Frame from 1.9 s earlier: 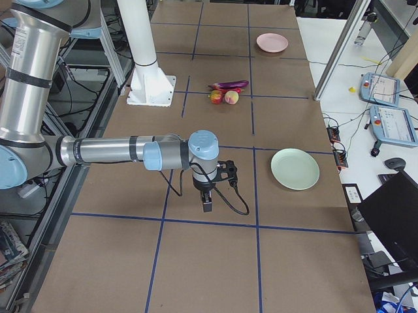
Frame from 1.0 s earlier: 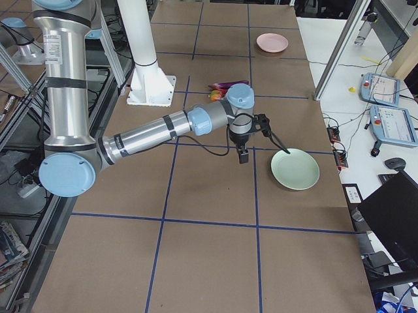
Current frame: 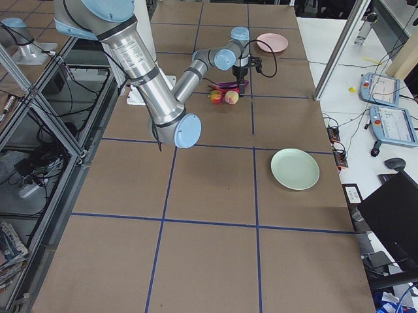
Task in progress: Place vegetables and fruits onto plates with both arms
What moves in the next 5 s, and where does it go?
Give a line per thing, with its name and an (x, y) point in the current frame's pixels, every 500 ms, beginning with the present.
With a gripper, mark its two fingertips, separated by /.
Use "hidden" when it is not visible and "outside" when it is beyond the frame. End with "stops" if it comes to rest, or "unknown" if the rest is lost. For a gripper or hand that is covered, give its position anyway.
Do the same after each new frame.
pink-yellow peach: (231, 97) (231, 97) (233, 96) (236, 96) (249, 100) (276, 112) (290, 138) (289, 155) (283, 167) stops
robot's right gripper: (239, 87)/(241, 98) (238, 84)/(240, 93) (232, 90)/(234, 98) (230, 94)/(232, 101) (245, 89)/(247, 96) (272, 103)/(278, 111) (289, 141)/(298, 151) (281, 164)/(289, 176) (283, 159)/(291, 173) (287, 138)/(294, 153) (289, 146)/(296, 163)

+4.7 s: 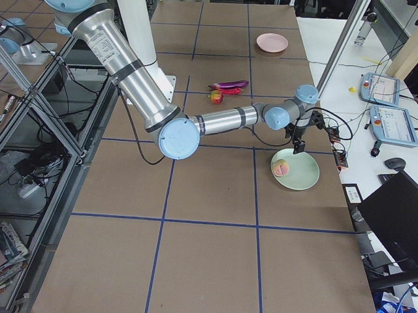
purple eggplant: (230, 85) (230, 85) (230, 85) (230, 85) (230, 85) (230, 85) (230, 85) (233, 82) (239, 76) (251, 62) (263, 48)
robot's left gripper: outside outside outside/(240, 5) (238, 27)/(236, 33) (235, 58)/(238, 65) (233, 73)/(236, 81) (230, 79)/(234, 87) (230, 82)/(232, 87) (244, 73)/(245, 76) (269, 45)/(270, 48) (275, 37)/(275, 40)
robot's right gripper: (288, 138)/(295, 153) (287, 155)/(294, 173) (259, 185)/(263, 205) (229, 193)/(230, 215) stops

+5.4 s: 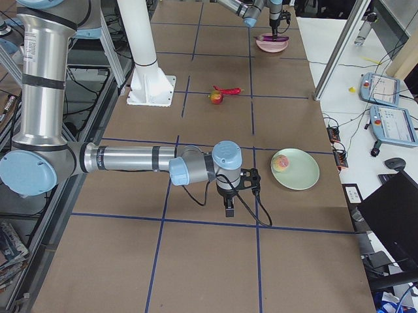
red-yellow pomegranate: (216, 97) (216, 97) (216, 97) (216, 97) (216, 97) (216, 97) (217, 97) (222, 99) (254, 116) (285, 133) (295, 149)
robot's left gripper: (273, 37)/(274, 43) (272, 29)/(272, 35) (272, 25)/(272, 31) (271, 24)/(271, 30) (266, 24)/(268, 29) (262, 26)/(264, 31) (261, 26)/(263, 31) (261, 26)/(263, 31) (260, 27)/(261, 32) (256, 33)/(258, 38) (255, 34)/(257, 39)
robot's right gripper: (228, 190)/(230, 212) (240, 168)/(245, 187) (240, 120)/(244, 136) (229, 91)/(230, 103) (219, 85)/(219, 96) (218, 89)/(218, 98) (216, 93)/(216, 101) (219, 92)/(220, 100) (246, 92)/(248, 100) (284, 119)/(291, 129) (296, 154)/(304, 165)

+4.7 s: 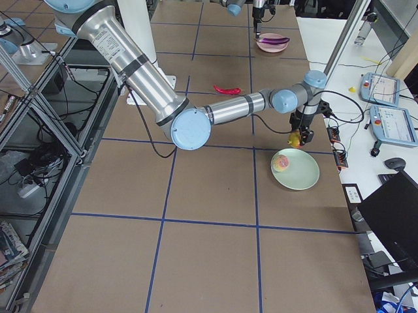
red-yellow pomegranate: (296, 139) (295, 154) (295, 169) stops
red chili pepper: (228, 91) (228, 91) (228, 91) (228, 91) (228, 91) (228, 91) (228, 90) (229, 88) (246, 71) (266, 50) (278, 37)
robot's left gripper: (255, 33)/(257, 39) (255, 34)/(257, 40) (254, 36)/(256, 42) (246, 48)/(249, 54) (230, 67)/(233, 75) (221, 82)/(224, 90) (219, 87)/(220, 94) (219, 89)/(219, 92) (234, 76)/(234, 78) (263, 46)/(264, 49) (272, 37)/(273, 39)
robot's right gripper: (292, 133)/(300, 144) (296, 160)/(304, 171) (297, 159)/(305, 174) (300, 158)/(306, 175) (277, 172)/(282, 191) (250, 186)/(254, 206) (247, 186)/(251, 206) (247, 186)/(251, 206) (247, 186)/(251, 206) (243, 189)/(246, 209) (242, 189)/(246, 209)

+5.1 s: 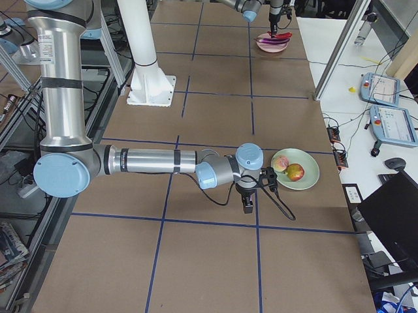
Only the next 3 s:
red chili pepper: (280, 35) (278, 40) (275, 44) stops
robot's left gripper: (273, 37)/(273, 39) (271, 35)/(271, 42) (266, 22)/(265, 28) (255, 2)/(253, 8) outside/(234, 1) outside outside
robot's right gripper: (242, 189)/(246, 209) (242, 189)/(246, 210) (234, 194)/(237, 215) (215, 186)/(217, 208) (209, 188)/(210, 210) stops

